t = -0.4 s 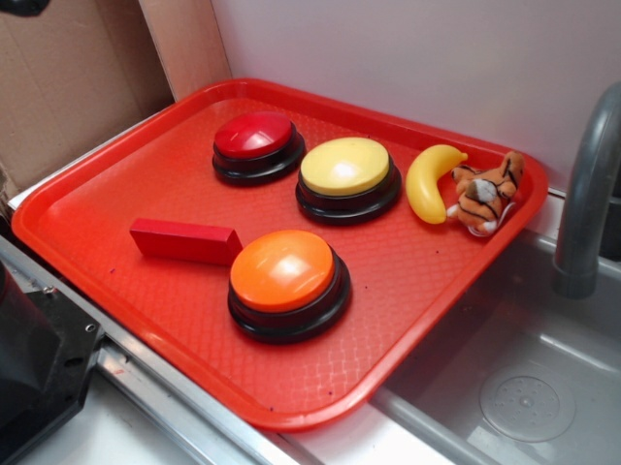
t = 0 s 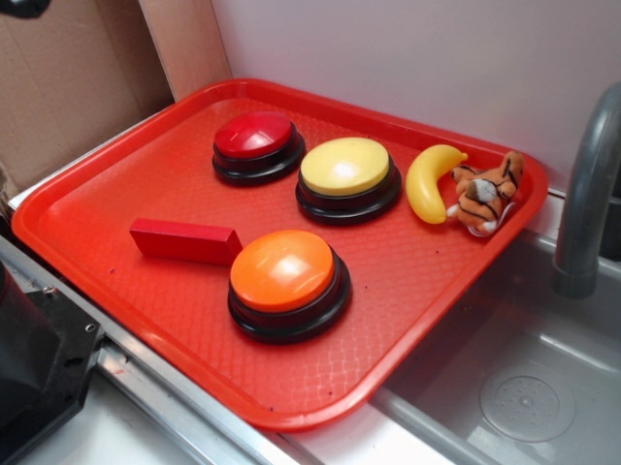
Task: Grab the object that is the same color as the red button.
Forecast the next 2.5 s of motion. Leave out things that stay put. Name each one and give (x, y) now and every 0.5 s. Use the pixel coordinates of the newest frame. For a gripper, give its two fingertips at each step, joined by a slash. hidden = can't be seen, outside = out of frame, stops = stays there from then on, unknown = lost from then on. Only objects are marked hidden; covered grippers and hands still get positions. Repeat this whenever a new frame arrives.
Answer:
red rectangular block: (185, 242) (185, 242) (185, 242) (187, 238) (190, 232) (192, 227)
robot's right gripper: outside/(31, 18) (53, 63)/(94, 81) (142, 142)/(156, 185) (189, 207)/(184, 253) (201, 224)/(196, 265) (193, 233)/(195, 255)

